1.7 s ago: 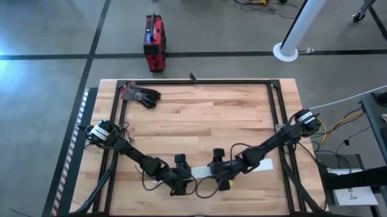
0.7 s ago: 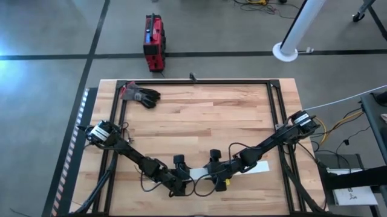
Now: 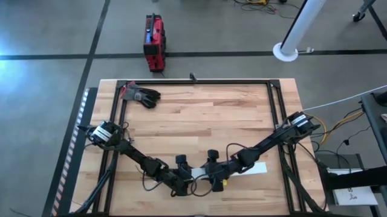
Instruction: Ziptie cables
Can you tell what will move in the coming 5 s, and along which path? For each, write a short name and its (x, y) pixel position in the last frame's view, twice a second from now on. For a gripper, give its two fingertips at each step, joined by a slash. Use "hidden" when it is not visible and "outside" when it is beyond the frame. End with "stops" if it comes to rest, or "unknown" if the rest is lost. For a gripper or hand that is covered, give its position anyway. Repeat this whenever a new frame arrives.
black cable bundle: (190, 175) (189, 174) (189, 173) (189, 174) (190, 175) (195, 174) (202, 173) (205, 173) (205, 173) (205, 173) (209, 172)
left gripper: (193, 168)/(194, 180) (187, 168)/(188, 179) (180, 169)/(182, 179) (178, 170)/(179, 180) (179, 171)/(180, 181) (184, 171)/(185, 180) (190, 168)/(191, 180) (192, 167)/(193, 179) (181, 171)/(182, 180) (180, 172)/(181, 181) (183, 172)/(185, 180)

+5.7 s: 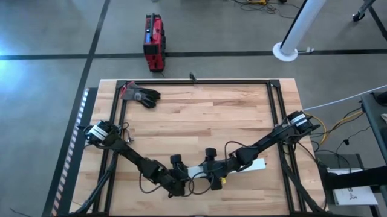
right gripper: (198, 166)/(199, 178) (199, 164)/(200, 176) (199, 165)/(200, 177) (198, 165)/(200, 177) (197, 166)/(199, 178) (197, 164)/(198, 176) (194, 162)/(195, 172) (193, 163)/(194, 174) (190, 166)/(192, 179) (186, 168)/(189, 179) (185, 169)/(188, 179)

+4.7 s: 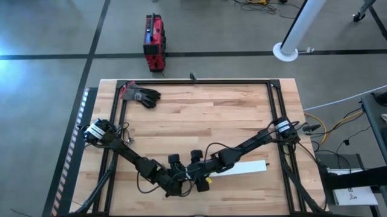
left gripper: (186, 174)/(187, 178) (186, 174)/(186, 178) (186, 174)/(186, 178) (186, 174)/(186, 178) (182, 170)/(181, 183) (171, 165)/(169, 176) (166, 141)/(166, 154) (157, 131)/(157, 144) (149, 129)/(148, 140) (145, 124)/(144, 136) (150, 121)/(149, 132)
right gripper: (185, 169)/(187, 179) (186, 169)/(188, 179) (184, 168)/(186, 178) (183, 168)/(186, 178) (189, 163)/(191, 176) (216, 150)/(221, 168) (237, 131)/(235, 143) (228, 141)/(231, 153) (240, 120)/(243, 134) (250, 116)/(251, 130) (246, 115)/(244, 127)

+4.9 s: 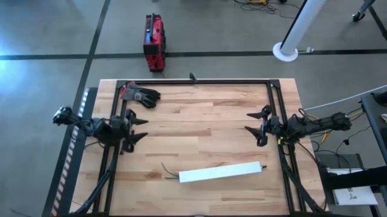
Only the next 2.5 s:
left gripper: (149, 121)/(148, 133) (155, 121)/(154, 130) (156, 122)/(156, 132) (158, 123)/(158, 134) stops

